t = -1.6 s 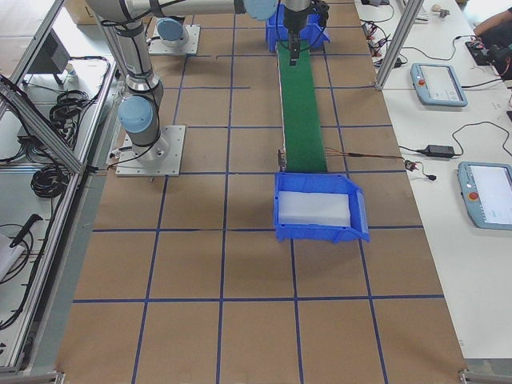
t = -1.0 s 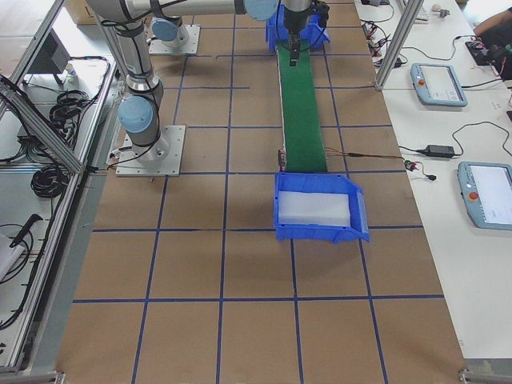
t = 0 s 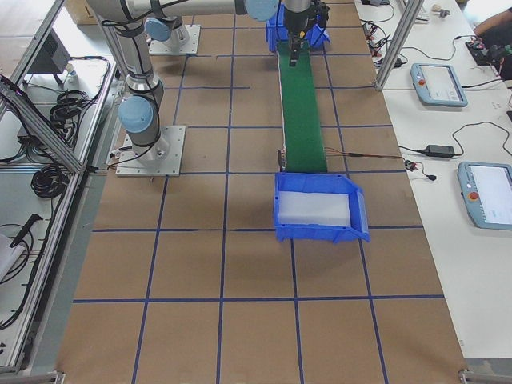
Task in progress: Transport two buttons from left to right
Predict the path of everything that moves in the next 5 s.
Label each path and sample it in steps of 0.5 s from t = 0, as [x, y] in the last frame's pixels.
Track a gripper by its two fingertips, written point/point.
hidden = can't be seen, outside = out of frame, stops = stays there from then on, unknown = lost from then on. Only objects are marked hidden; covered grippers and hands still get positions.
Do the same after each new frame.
yellow push button: [302, 38] [302, 42] [302, 45] [302, 47] [302, 49] [302, 52] hidden hidden hidden hidden hidden
right gripper: [293, 66]/[295, 58] [293, 66]/[296, 59] [293, 66]/[296, 59] [293, 67]/[297, 60] [294, 68]/[298, 61] [298, 71]/[298, 63] [302, 84]/[291, 76] [304, 100]/[283, 92] [310, 116]/[286, 111] [316, 132]/[289, 131] [316, 133]/[290, 132]
left gripper: [298, 36]/[306, 37] [298, 39]/[306, 40] [298, 43]/[307, 43] [296, 41]/[309, 42] [294, 39]/[311, 41] outside outside outside outside [294, 15]/[294, 20] [293, 16]/[293, 21]

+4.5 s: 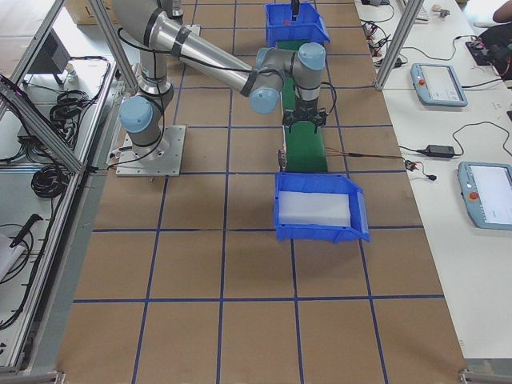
red push button: hidden hidden hidden hidden hidden hidden [292, 14] [293, 11] [294, 15] [297, 26] [299, 36]
left gripper: [294, 15]/[294, 20] [292, 17]/[292, 21] [290, 18]/[290, 23] [289, 19]/[289, 23] [288, 19]/[288, 24] [289, 17]/[289, 22] [291, 14]/[291, 18] [293, 9]/[293, 13] [294, 13]/[295, 17] [295, 23]/[299, 26] [296, 33]/[302, 35]

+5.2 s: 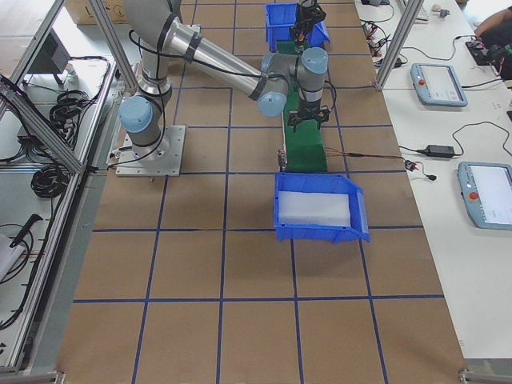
red push button: [300, 41] [299, 44] [298, 46] [298, 47] [299, 49] [299, 51] [299, 53] [299, 55] [300, 56] stops

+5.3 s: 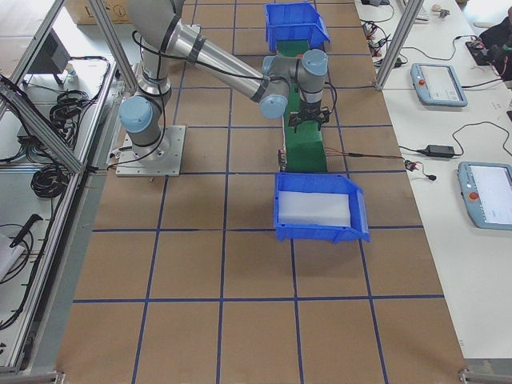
yellow push button: hidden hidden hidden hidden [309, 119] [310, 122] [310, 124] [310, 126] [314, 131] [320, 140] [326, 148]
right gripper: [320, 130]/[295, 133] [320, 130]/[295, 132] [320, 129]/[295, 132] [321, 129]/[296, 131] [321, 128]/[296, 130] [321, 126]/[296, 129] [321, 126]/[298, 129] [321, 126]/[299, 129] [324, 131]/[304, 133] [329, 138]/[312, 140] [334, 146]/[319, 147]

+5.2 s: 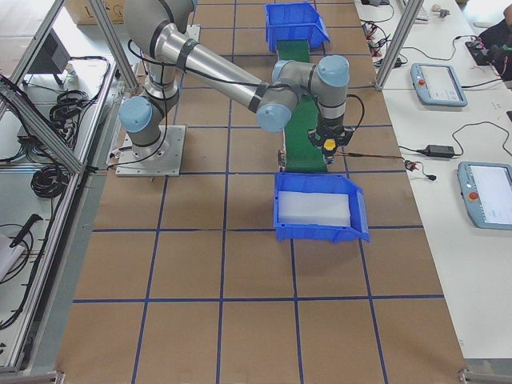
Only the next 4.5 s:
yellow push button: [329, 151] [323, 175] [317, 200] [313, 218] stops
red push button: hidden hidden hidden [304, 93] [304, 95] [304, 97] [304, 99] [305, 102] [305, 105] [306, 109]
right gripper: [336, 149]/[322, 150] [330, 174]/[317, 174] [324, 198]/[311, 199] [321, 215]/[307, 214] [325, 206]/[304, 205] [330, 198]/[301, 196] [330, 172]/[302, 172] [329, 141]/[303, 143] [326, 126]/[301, 129] [322, 120]/[298, 123]

